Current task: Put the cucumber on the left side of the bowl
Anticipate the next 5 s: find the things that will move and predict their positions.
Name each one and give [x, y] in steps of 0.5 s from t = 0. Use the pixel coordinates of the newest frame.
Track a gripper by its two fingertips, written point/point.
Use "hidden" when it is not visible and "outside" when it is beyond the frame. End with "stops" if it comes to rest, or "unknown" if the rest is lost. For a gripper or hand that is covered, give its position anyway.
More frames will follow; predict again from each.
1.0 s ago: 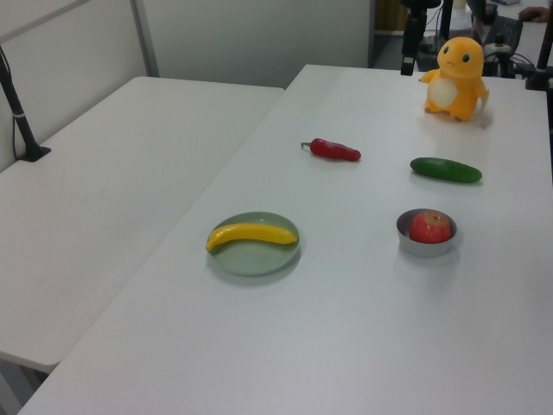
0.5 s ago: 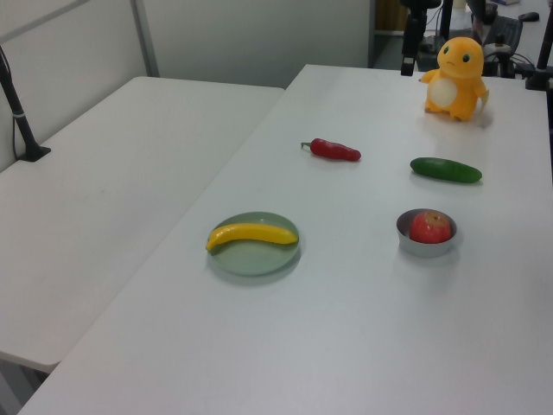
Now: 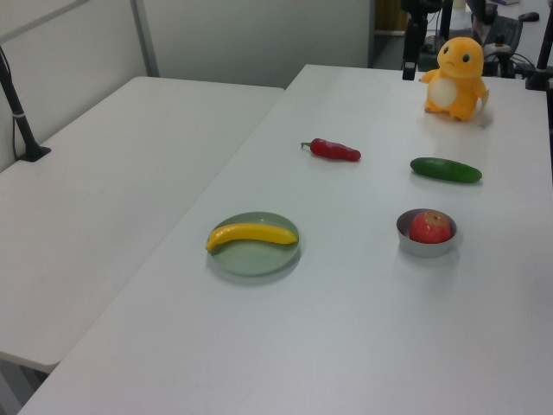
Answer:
green cucumber: [446, 170] [446, 170] [446, 170] [446, 170] [446, 170] [446, 170] [446, 169] [444, 156] [437, 148] [430, 168] [416, 207]
gripper: [414, 67]/[409, 82] [421, 73]/[415, 87] [441, 93]/[434, 110] [441, 134]/[434, 153] [440, 145]/[431, 164] [441, 157]/[433, 176] [444, 165]/[438, 180] [441, 164]/[436, 174] [431, 130]/[428, 139] [421, 155]/[419, 167] [407, 216]/[402, 230]

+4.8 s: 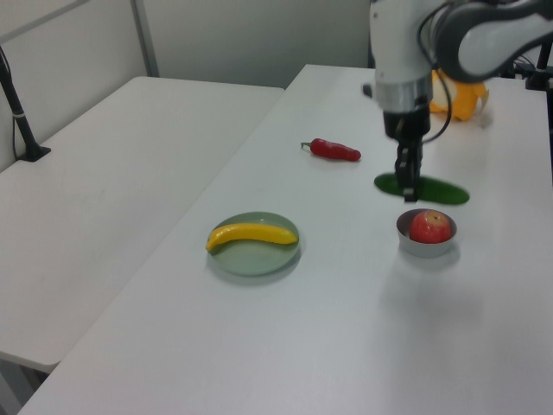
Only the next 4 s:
green cucumber: [422, 189] [406, 236] [398, 265] [399, 269] stops
gripper: [416, 190]/[412, 203] [397, 248]/[392, 262] [395, 259]/[390, 274] [394, 247]/[385, 274] [373, 189]/[360, 211] [411, 97]/[393, 115] [434, 56]/[415, 70] [420, 62]/[415, 73] unknown

